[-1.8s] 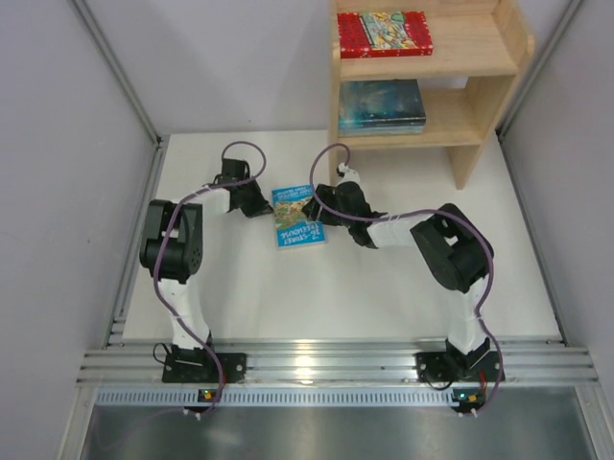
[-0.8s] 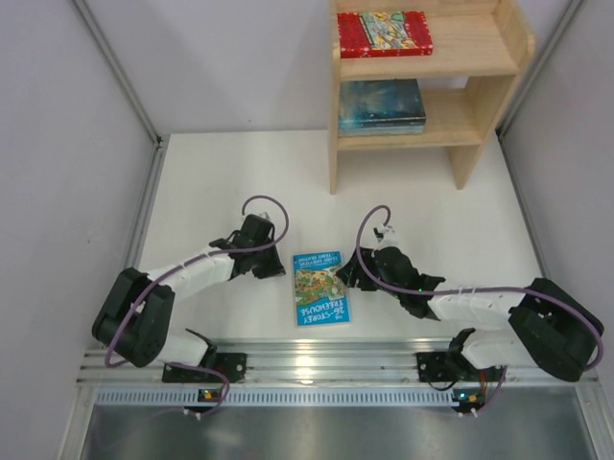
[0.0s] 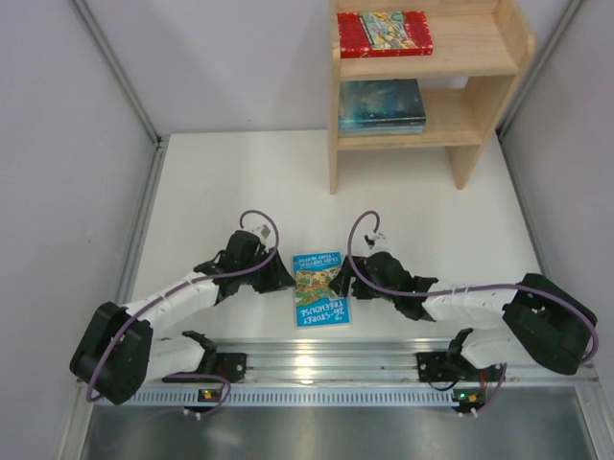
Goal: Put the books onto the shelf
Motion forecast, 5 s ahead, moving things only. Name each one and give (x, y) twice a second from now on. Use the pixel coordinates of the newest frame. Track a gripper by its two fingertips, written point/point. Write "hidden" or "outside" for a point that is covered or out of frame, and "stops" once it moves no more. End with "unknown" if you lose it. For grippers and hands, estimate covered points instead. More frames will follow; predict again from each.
blue paperback book: (320, 288) (320, 288) (321, 285) (320, 284) (321, 280) (319, 277) (295, 277) (297, 275) (308, 270) (317, 269) (316, 275)
robot's left gripper: (286, 286)/(296, 283) (292, 290)/(295, 289) (297, 286)/(297, 286) (297, 283)/(297, 283) (297, 283)/(297, 283) (295, 283)/(295, 283) (297, 291)/(297, 291) (298, 285)/(298, 285) (304, 277)/(304, 277) (320, 276)/(320, 276) (296, 269)/(312, 266)
robot's right gripper: (330, 284)/(351, 284) (320, 283)/(343, 284) (325, 283)/(343, 283) (326, 281)/(343, 281) (325, 274)/(341, 278) (324, 267)/(337, 272) (296, 266)/(302, 268) (297, 278)/(311, 280) (297, 269)/(311, 271) (309, 267)/(321, 267) (322, 270)/(326, 270)

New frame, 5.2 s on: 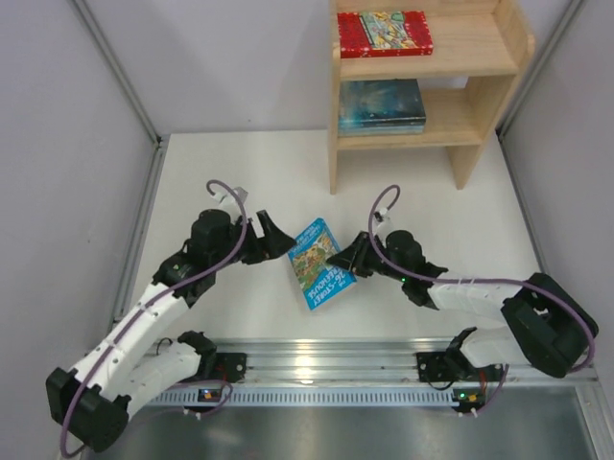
blue paperback book: (320, 264) (314, 241) (306, 250) (306, 267) (308, 239) (321, 184) (384, 58) (396, 27) (392, 27) (389, 30) (389, 37)
robot's left gripper: (272, 247)/(295, 242) (278, 254)/(295, 252) (295, 247)/(297, 247) (298, 264)/(299, 264) (299, 267)/(303, 268) (286, 220)/(296, 222) (271, 226)/(287, 227) (271, 239)/(290, 239) stops
robot's right gripper: (327, 259)/(331, 261) (331, 231)/(331, 232) (321, 249)/(320, 250) (317, 267)/(318, 266) (320, 275)/(320, 273) (340, 184)/(340, 183) (391, 51)/(392, 55) (409, 24)/(411, 30) (385, 17)/(386, 23) (381, 33)/(383, 42) (376, 35)/(380, 56)

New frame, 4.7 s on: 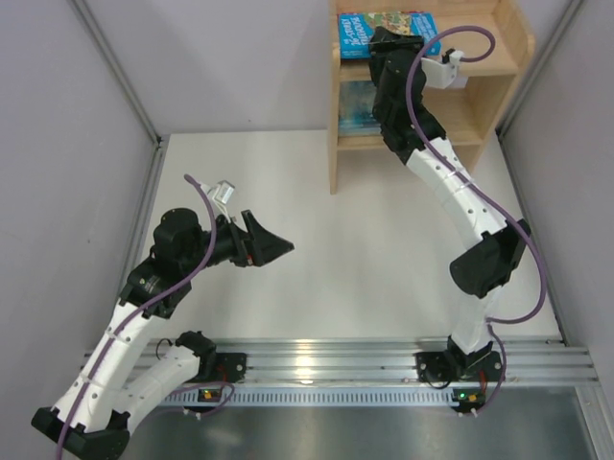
blue paperback book: (389, 34) (390, 38) (389, 31) (387, 29) (387, 33) (388, 36) (388, 30) (387, 20) (388, 23) (388, 28) (390, 33)
robot's right gripper: (378, 30)/(381, 48) (376, 43)/(379, 58) (376, 40)/(377, 46) (372, 31)/(373, 43) (371, 34)/(373, 51) (370, 38)/(373, 55) (374, 48)/(375, 56) (372, 31)/(372, 38) (376, 28)/(376, 42) (374, 30)/(376, 49) (376, 40)/(380, 57)

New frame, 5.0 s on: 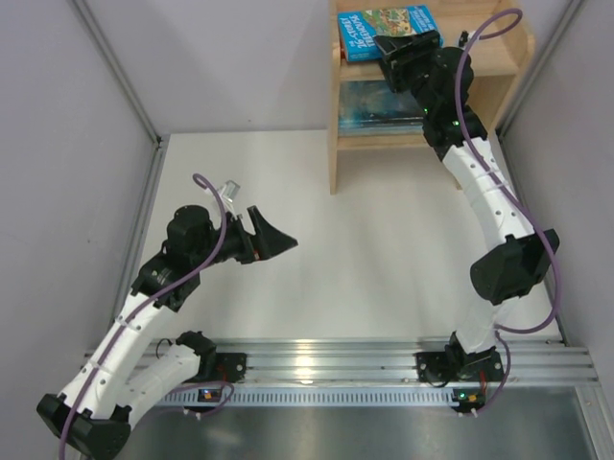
robot's left gripper: (275, 245)/(295, 240) (275, 246)/(295, 240) (277, 243)/(297, 238) (279, 243)/(299, 237) (280, 242)/(301, 236) (281, 241)/(301, 235) (282, 240)/(302, 234) (283, 240)/(303, 234) (283, 240)/(304, 234) (282, 238)/(303, 232) (256, 184)/(285, 182)
robot's right gripper: (376, 40)/(379, 56) (381, 46)/(386, 60) (391, 64)/(391, 65) (382, 57)/(382, 57) (375, 47)/(375, 47) (399, 55)/(399, 55) (436, 47)/(436, 47) (436, 44)/(436, 44) (432, 47)/(432, 47) (427, 48)/(427, 48) (418, 128)/(445, 141)

